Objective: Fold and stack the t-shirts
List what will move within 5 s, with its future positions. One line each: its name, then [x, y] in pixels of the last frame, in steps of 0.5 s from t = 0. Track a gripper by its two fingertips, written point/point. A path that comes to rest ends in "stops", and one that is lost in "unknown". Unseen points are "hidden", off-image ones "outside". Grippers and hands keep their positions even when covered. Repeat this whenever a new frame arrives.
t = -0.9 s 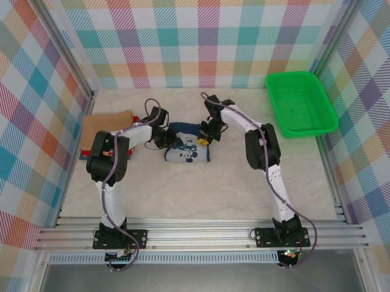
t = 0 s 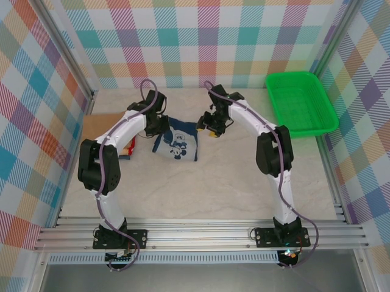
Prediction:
blue Mickey Mouse t-shirt: [177, 139] [166, 135] [153, 131] [139, 127] [126, 123] [118, 120] [113, 120] [110, 125] stops
robot's left gripper: [162, 131]/[162, 131] [156, 125]/[156, 125] [143, 115]/[144, 115] [131, 107]/[131, 107] [115, 106]/[116, 106] [105, 108]/[105, 108] [95, 110]/[95, 110] [87, 121]/[90, 121] [73, 116]/[85, 112] [95, 128]/[112, 110] [98, 167]/[120, 156]
robot's right gripper: [199, 131]/[209, 135] [201, 134]/[210, 138] [200, 132]/[209, 136] [202, 138]/[211, 142] [204, 137]/[214, 141] [196, 114]/[205, 119] [196, 115]/[206, 121] [199, 114]/[210, 121] [205, 116]/[216, 122] [242, 97]/[261, 107] [267, 149]/[292, 152]

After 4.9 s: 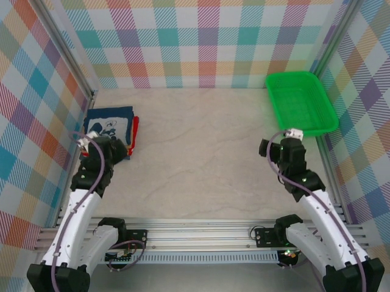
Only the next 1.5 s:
robot's left gripper: [94, 157]/[116, 144] [107, 167]/[129, 160] [116, 147]/[137, 142] [117, 147]/[138, 142]
robot's right gripper: [267, 141]/[291, 147] [264, 162]/[287, 164] [263, 142]/[284, 145] [261, 141]/[282, 143]

